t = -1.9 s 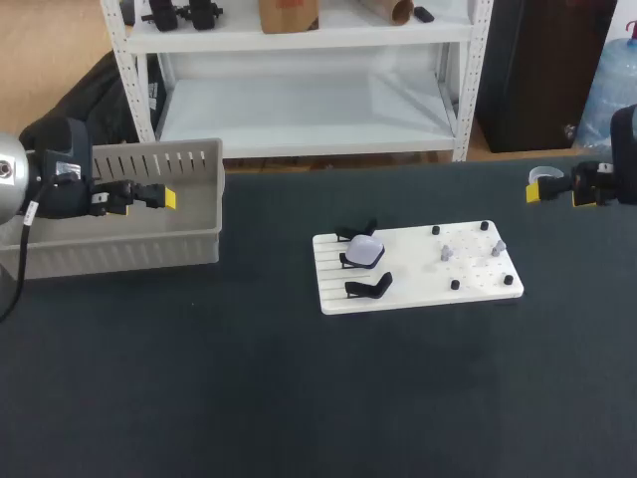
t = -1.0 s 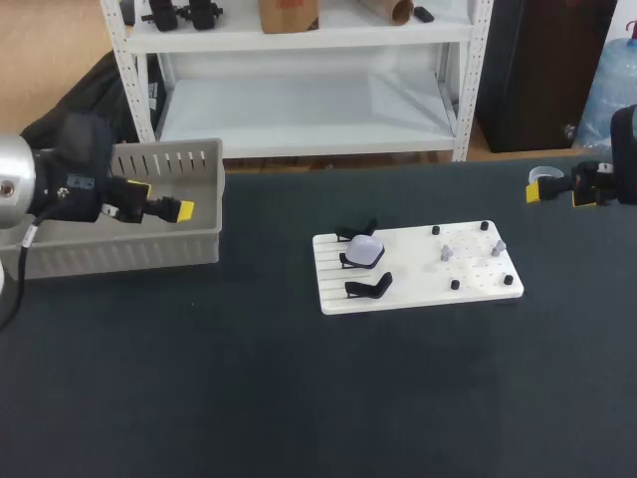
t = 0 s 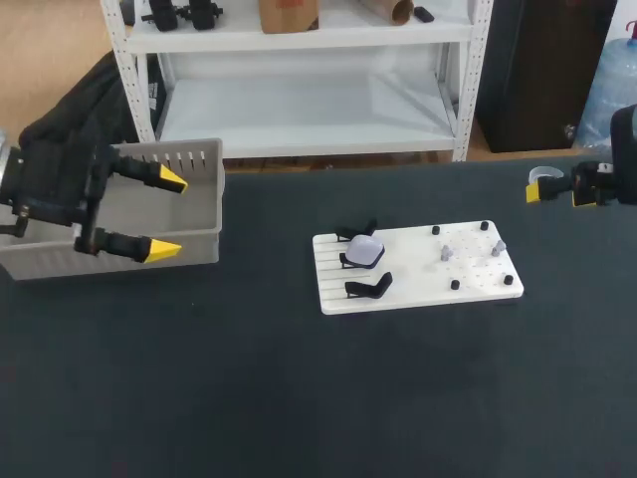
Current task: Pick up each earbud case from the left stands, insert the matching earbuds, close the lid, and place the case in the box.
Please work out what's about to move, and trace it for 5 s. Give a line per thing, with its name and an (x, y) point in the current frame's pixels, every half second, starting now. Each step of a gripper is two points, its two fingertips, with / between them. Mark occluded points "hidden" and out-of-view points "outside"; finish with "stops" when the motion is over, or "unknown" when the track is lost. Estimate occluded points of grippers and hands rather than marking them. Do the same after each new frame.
robot's left gripper: (185, 188)/(179, 245) (222, 202)/(223, 251) (263, 210)/(268, 256) (277, 213)/(287, 256) (321, 221)/(335, 263) (327, 226)/(337, 267) (329, 227)/(341, 266) (338, 234)/(346, 261) (345, 236)/(351, 258) (352, 245)/(356, 262) (357, 247)/(361, 263)

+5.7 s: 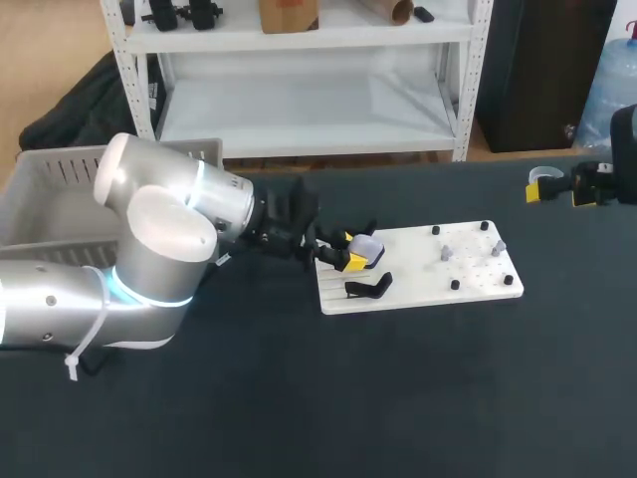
lavender earbud case: (365, 249) (365, 248) (361, 233) (375, 208) (392, 203) (403, 207) (411, 212) (412, 214) (405, 210) (380, 184) (355, 173)
robot's left gripper: (362, 250)/(364, 262) (363, 251)/(364, 261) (358, 238)/(360, 247) (371, 209)/(373, 220) (387, 205)/(391, 216) (401, 210)/(404, 221) (408, 215)/(411, 227) (411, 218)/(414, 230) (405, 220)/(407, 231) (381, 188)/(382, 199) (357, 178)/(359, 188)
robot's right gripper: (531, 196)/(574, 200) (531, 196)/(574, 200) (531, 196)/(574, 200) (503, 203)/(547, 206) (449, 222)/(493, 218) (428, 229)/(470, 223) (428, 226)/(469, 220) (427, 222)/(469, 216) (439, 209)/(481, 201) (474, 227)/(515, 209) (491, 242)/(534, 221)

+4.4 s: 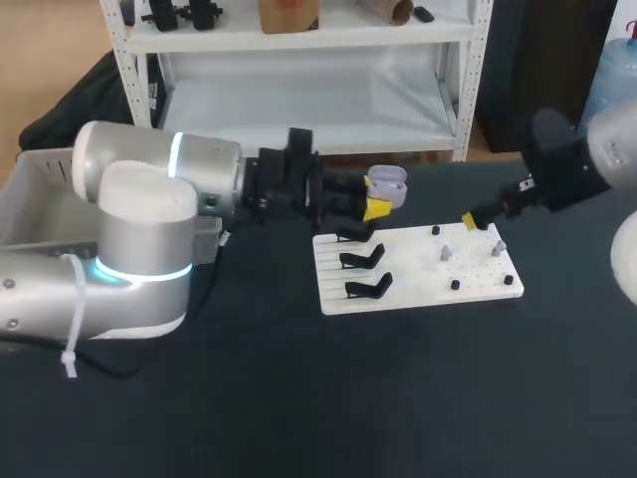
lavender earbud case: (386, 187) (357, 172) (347, 175) (342, 174) stops
robot's left gripper: (388, 194)/(389, 205) (361, 178)/(364, 188) (350, 182)/(352, 193) (343, 176)/(344, 187) stops
robot's right gripper: (469, 223)/(510, 207) (488, 239)/(531, 218) (493, 252)/(538, 229) (494, 250)/(540, 226) (494, 248)/(541, 224) (490, 265)/(538, 239) (493, 258)/(525, 242) (493, 256)/(519, 245) (495, 257)/(517, 247) (496, 255)/(513, 249) (499, 255)/(513, 250)

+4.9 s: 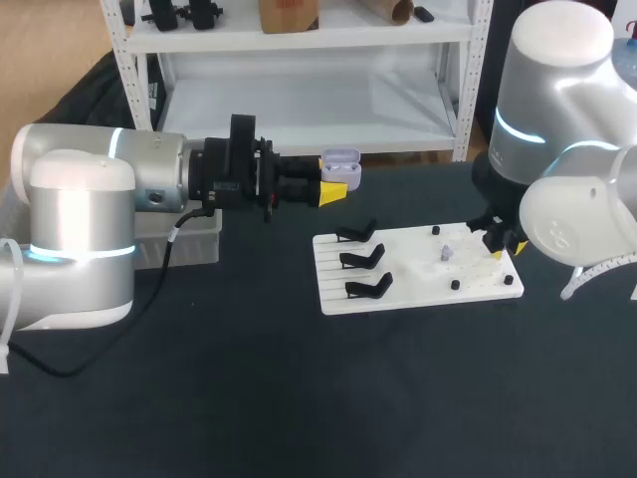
lavender earbud: (500, 247) (500, 247) (500, 247) (501, 247) (504, 245) (506, 239) (508, 233) (487, 217) (443, 177) (422, 169) (401, 160)
robot's right gripper: (499, 256)/(513, 251) (497, 256)/(514, 251) (495, 253)/(514, 248) (499, 252)/(509, 250) (501, 243)/(511, 241) (501, 234)/(511, 230) (501, 232)/(511, 228) (481, 219)/(492, 217) (436, 178)/(449, 181) (433, 174)/(445, 178) (388, 161)/(398, 167)

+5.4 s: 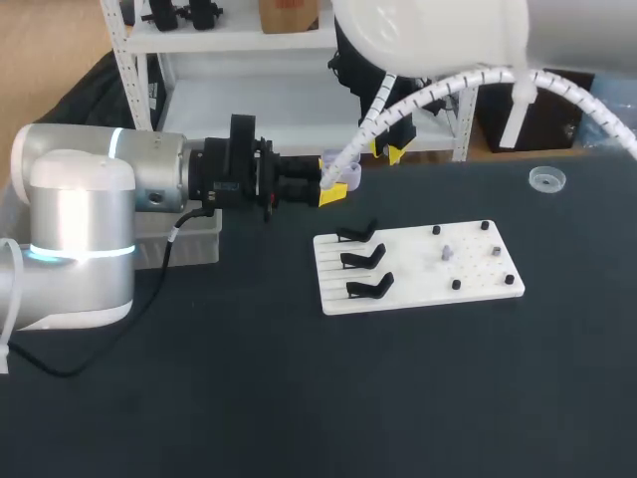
lavender earbud: (384, 153) (336, 152) (335, 147) (339, 155) (342, 162) stops
robot's right gripper: (386, 155)/(396, 160) (341, 153)/(350, 160) (339, 146)/(347, 152) (344, 152)/(353, 158) (344, 160)/(353, 166) (344, 161)/(353, 167) (345, 168)/(353, 173) (346, 166)/(354, 172) (346, 167)/(355, 172) (342, 163)/(357, 174) (341, 152)/(358, 164)

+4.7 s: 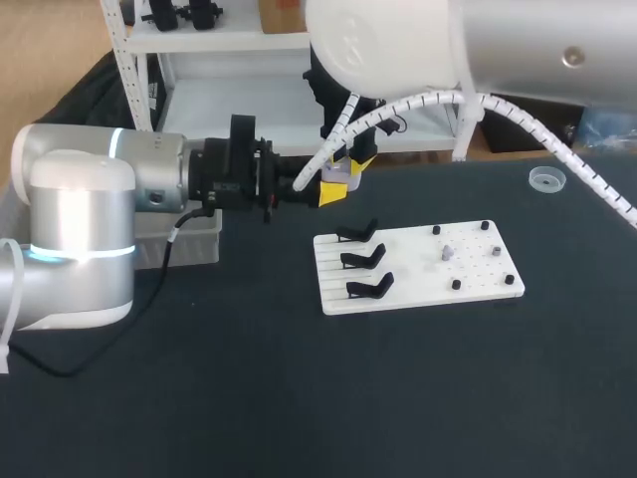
robot's right gripper: (342, 162)/(358, 174) (346, 149)/(368, 161) (369, 167)/(434, 191) (398, 182)/(466, 205) (421, 220)/(483, 232) (424, 227)/(486, 240) (418, 234)/(477, 247) (432, 253)/(462, 261) (436, 254)/(459, 261) (442, 253)/(460, 258) (442, 256)/(457, 260)

